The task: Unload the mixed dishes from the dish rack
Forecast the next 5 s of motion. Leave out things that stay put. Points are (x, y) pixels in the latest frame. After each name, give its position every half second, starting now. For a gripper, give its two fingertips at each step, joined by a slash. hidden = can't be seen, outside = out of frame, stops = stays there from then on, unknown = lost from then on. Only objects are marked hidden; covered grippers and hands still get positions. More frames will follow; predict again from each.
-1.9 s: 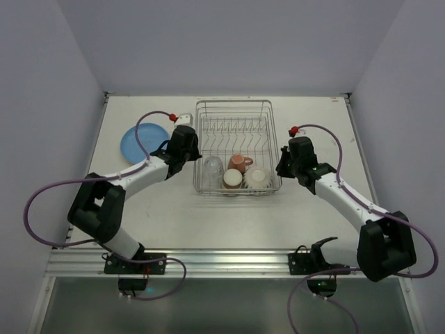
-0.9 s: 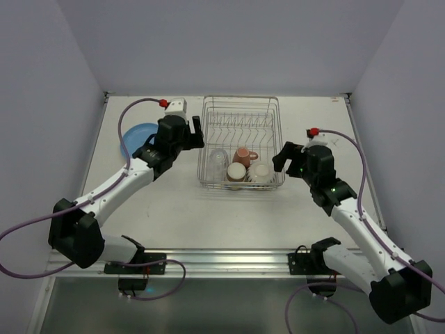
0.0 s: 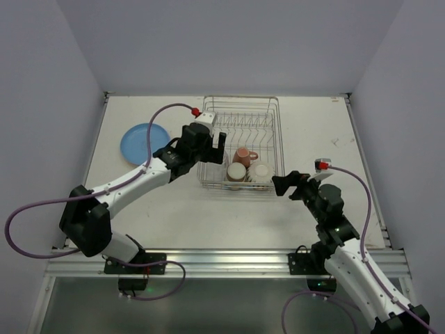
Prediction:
clear drinking glass: (218, 163) (218, 163) (218, 163) (218, 163) (218, 163) (217, 162) (217, 151) (223, 150) (237, 164) (242, 167) (247, 171)
robot's left gripper: (199, 147)/(222, 152) (204, 148)/(226, 156) (208, 150)/(229, 160) (209, 153)/(230, 163) (213, 154)/(227, 161) (210, 153)/(225, 160) (206, 136)/(222, 141) (209, 144)/(221, 147) (224, 157)/(229, 162) (228, 158)/(231, 165) (235, 165)/(238, 172)
robot's right gripper: (273, 177)/(292, 177) (271, 177)/(290, 177) (271, 178)/(289, 178) (270, 178)/(289, 178) (270, 178)/(289, 178) (270, 178)/(289, 178) (270, 178)/(289, 178) (264, 182)/(277, 176) (262, 186)/(263, 177) (261, 185)/(260, 178) (260, 183)/(258, 178)

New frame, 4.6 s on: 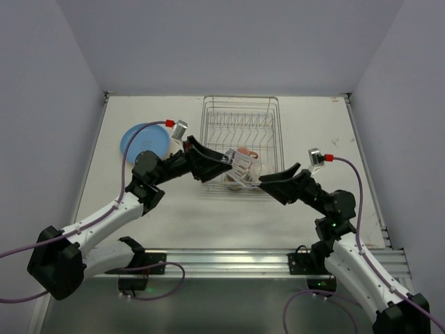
clear drinking glass: (243, 168) (248, 172) (252, 173) (256, 172) (285, 160) (302, 169) hidden hidden (302, 144) (302, 131) (300, 126)
robot's left gripper: (229, 158)/(232, 165) (235, 165)/(238, 172) (236, 168)/(238, 176) (228, 163)/(237, 175) (217, 160)/(232, 169) (210, 158)/(228, 166) (210, 159)/(228, 167) (208, 157)/(227, 165) (204, 149)/(225, 157) (202, 149)/(223, 157) (199, 148)/(221, 155)
robot's right gripper: (261, 184)/(259, 178) (260, 182)/(259, 179) (261, 180)/(261, 180) (265, 177)/(265, 177) (283, 160)/(283, 160) (299, 167)/(299, 167) (301, 169)/(301, 169) (297, 169)/(297, 169) (296, 148)/(296, 148) (295, 122)/(295, 122) (293, 118)/(293, 118)

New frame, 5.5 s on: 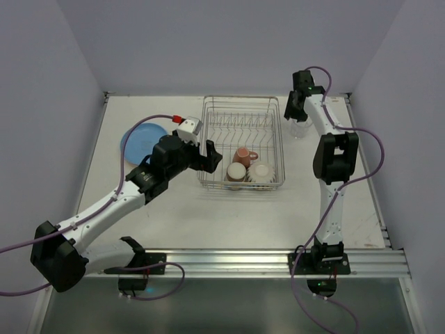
pink mug: (243, 157) (243, 157) (243, 157) (243, 157) (243, 157) (243, 157) (243, 157) (244, 157) (242, 156) (234, 140) (241, 139)
robot's left gripper: (200, 149)/(222, 156) (201, 145)/(223, 153) (213, 141)/(234, 149) (224, 135)/(241, 150) (234, 140)/(246, 159) (237, 143)/(247, 159) (239, 147)/(247, 160) (241, 150)/(248, 160) (241, 148)/(248, 157) (228, 131)/(238, 138) (230, 128)/(237, 133)
robot's right gripper: (290, 118)/(297, 120) (294, 110)/(306, 113) (292, 132)/(305, 136) (287, 152)/(301, 155) (287, 151)/(301, 154) (287, 151)/(301, 154) (287, 151)/(301, 154) (287, 151)/(301, 154) (287, 151)/(301, 154) (287, 150)/(301, 153) (277, 151)/(288, 151)

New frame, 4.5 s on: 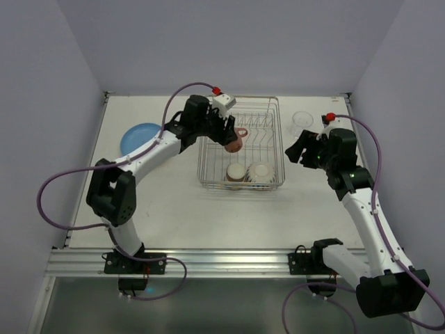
pink mug: (234, 141) (240, 139) (243, 138) (247, 142) (255, 147) (258, 149) (260, 150) (275, 147) (294, 143) (308, 147) (312, 145)
robot's left gripper: (228, 131)/(238, 138) (230, 128)/(237, 133) (233, 131)/(235, 136) (238, 132)/(239, 138) (247, 141)/(248, 146) (249, 143)/(249, 149) (244, 138)/(244, 148) (232, 133)/(236, 145) (223, 136)/(233, 148) (204, 133)/(221, 140) (192, 150)/(211, 157)
robot's right gripper: (287, 150)/(301, 153) (277, 151)/(288, 151) (270, 160)/(275, 156) (262, 163)/(264, 157) (261, 159)/(263, 155) (262, 157)/(262, 157) (265, 157)/(265, 157) (276, 150)/(276, 150) (291, 148)/(291, 148) (303, 148)/(303, 148) (308, 146)/(308, 146)

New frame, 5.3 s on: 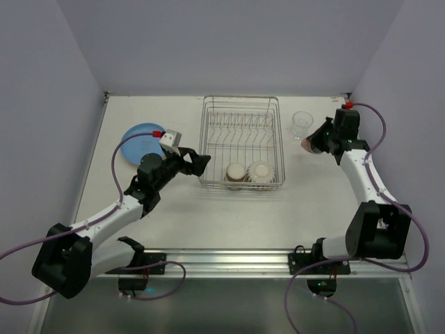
robot's left gripper: (190, 150)/(209, 156) (187, 153)/(207, 161) (187, 152)/(207, 160) (188, 154)/(207, 161) (189, 155)/(208, 162) (189, 155)/(209, 163) (192, 156)/(211, 165) (208, 144)/(227, 156) (218, 151)/(238, 162) (224, 154)/(244, 166) (227, 160)/(247, 172)
robot's right gripper: (310, 138)/(310, 138) (312, 136)/(312, 136) (313, 131)/(314, 132) (312, 137)/(312, 137) (309, 132)/(315, 136) (309, 128)/(315, 133) (298, 135)/(309, 143) (287, 138)/(300, 143) (288, 139)/(302, 144) (291, 139)/(306, 144) (292, 139)/(307, 144)

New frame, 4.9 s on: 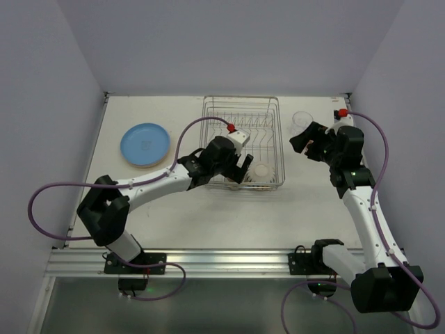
cream cup with brown band: (236, 173) (236, 173) (236, 173) (235, 167) (235, 152) (238, 140) (244, 135) (246, 136) (247, 140) (251, 143) (254, 145)
robot's left gripper: (226, 159)/(246, 172) (229, 163)/(248, 176) (228, 165)/(243, 175) (228, 161)/(242, 170) (227, 140)/(242, 148) (226, 128)/(239, 133) (232, 124)/(239, 130) (235, 124)/(239, 131) (239, 131)/(242, 138) (249, 138)/(252, 145) (248, 137)/(251, 145)
robot's right gripper: (292, 139)/(307, 144) (293, 138)/(308, 144) (293, 139)/(308, 144) (292, 140)/(307, 145) (291, 139)/(306, 145) (283, 142)/(296, 143) (275, 152)/(279, 144) (268, 162)/(267, 152) (264, 164)/(262, 154) (262, 161)/(261, 157) (263, 157)/(263, 157)

